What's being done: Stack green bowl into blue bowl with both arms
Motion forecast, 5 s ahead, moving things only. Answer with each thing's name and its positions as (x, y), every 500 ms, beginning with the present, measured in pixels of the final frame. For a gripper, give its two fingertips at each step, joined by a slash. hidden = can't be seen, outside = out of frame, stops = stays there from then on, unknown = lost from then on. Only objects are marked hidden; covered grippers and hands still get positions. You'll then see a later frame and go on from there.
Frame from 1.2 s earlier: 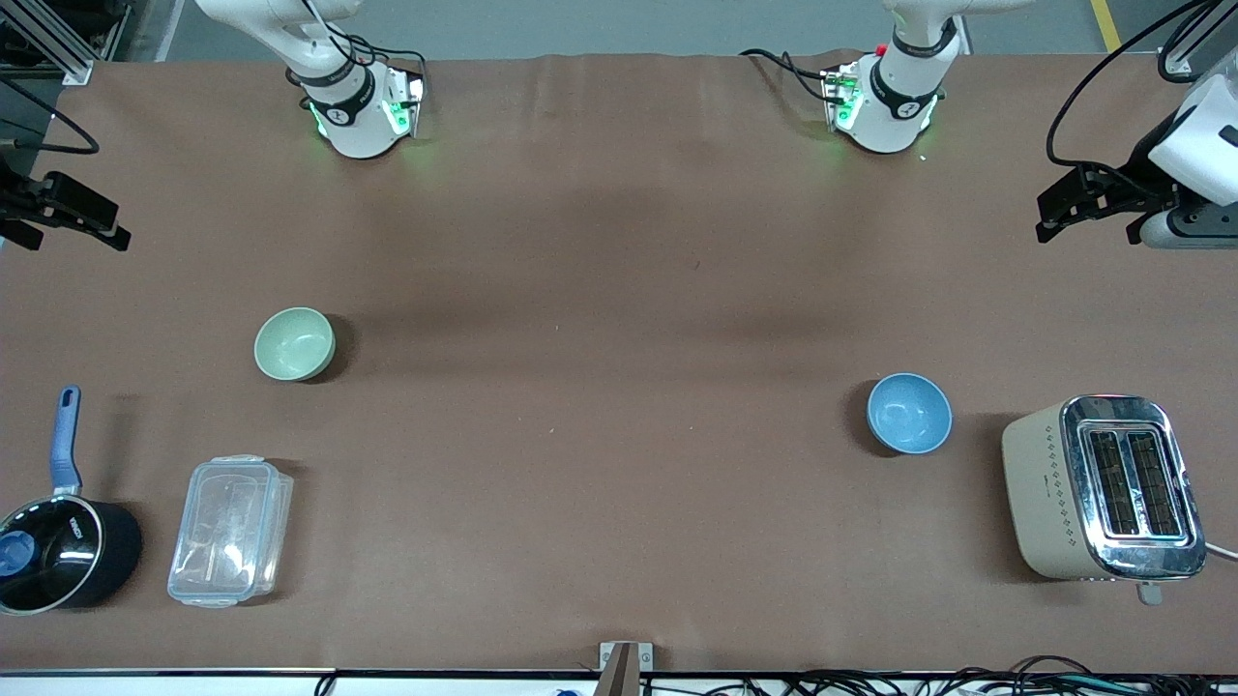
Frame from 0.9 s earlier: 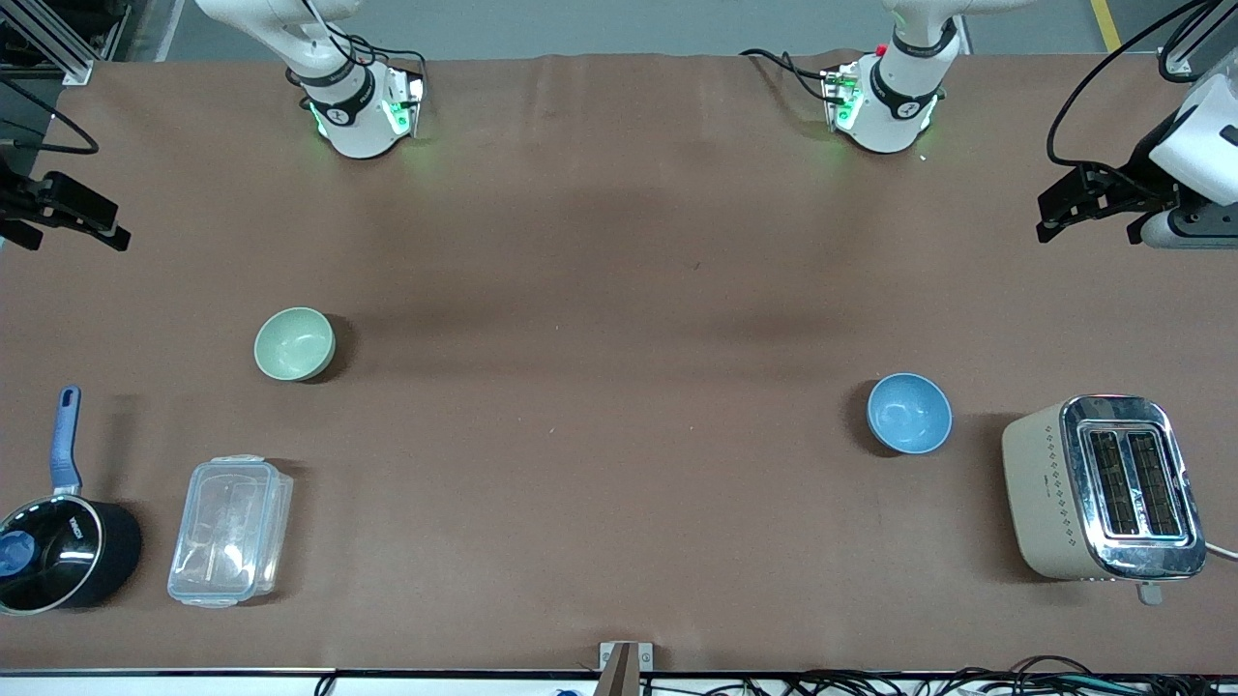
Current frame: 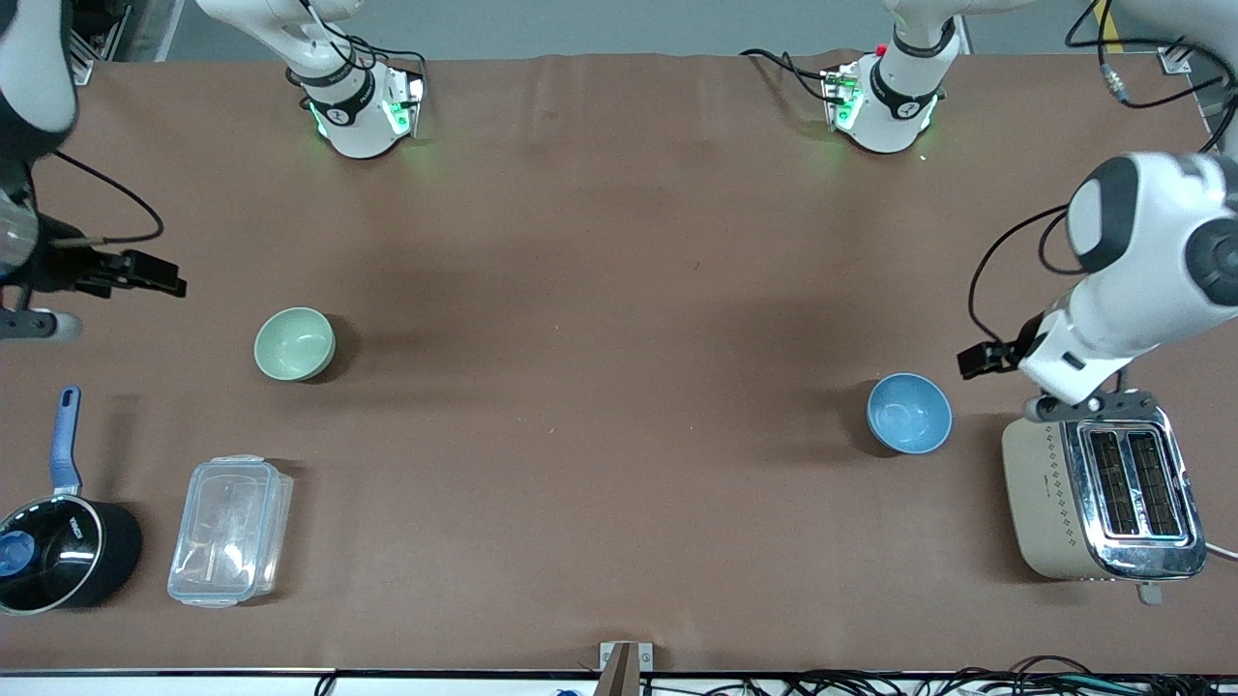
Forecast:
green bowl: (294, 344) (294, 344) (294, 344) (294, 344) (295, 339) (304, 331) (326, 321) (355, 312) (440, 322) (526, 332) (599, 342)
blue bowl: (909, 414) (909, 414) (909, 414) (892, 436) (774, 435) (662, 420) (619, 396) (580, 373) stops
robot's left gripper: (967, 373)/(1031, 369) (917, 419)/(972, 417) (922, 429)/(966, 425) (928, 435)/(934, 434) (813, 436)/(816, 435) (673, 407)/(676, 406) (616, 369)/(619, 368) (604, 378)/(624, 369) (721, 432)/(777, 412) (907, 426)/(975, 410) (1029, 356)/(1108, 341)
robot's right gripper: (111, 289)/(180, 288) (171, 330)/(226, 325) (216, 334)/(267, 332) (241, 338)/(277, 338) (253, 339)/(273, 339) (258, 337)/(261, 337) (206, 321)/(209, 321) (317, 318)/(321, 318) (443, 322)/(446, 322) (544, 334)/(547, 334) (560, 342)/(563, 342)

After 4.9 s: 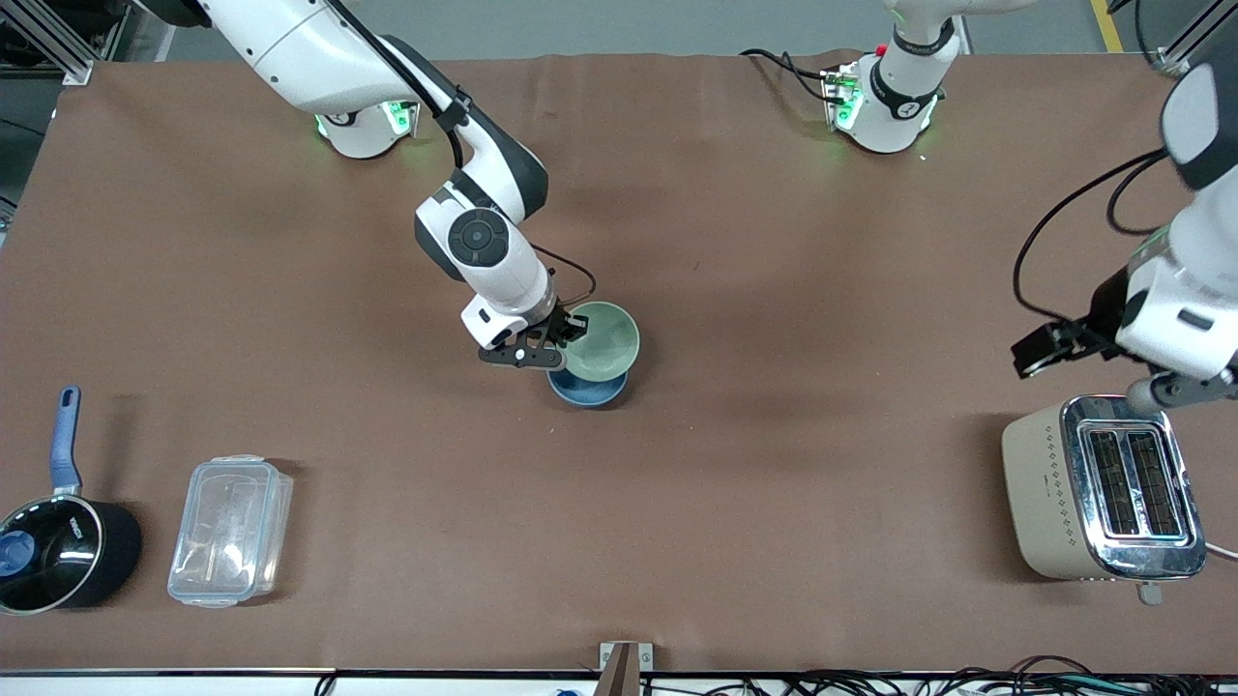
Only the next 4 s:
green bowl: (600, 340) (596, 352) (590, 358) (584, 364) stops
robot's left gripper: (1023, 369)/(1099, 353) (1030, 297)/(1114, 290) (1029, 261)/(1114, 258) (1017, 248)/(1102, 247) (1031, 248)/(1115, 244) stops
robot's right gripper: (559, 341)/(562, 342) (557, 351)/(560, 351) (545, 359)/(548, 360) (546, 360)/(552, 361) (501, 354)/(546, 360) (342, 335)/(408, 349) (162, 322)/(231, 342) (38, 268)/(121, 278) (34, 255)/(116, 265)

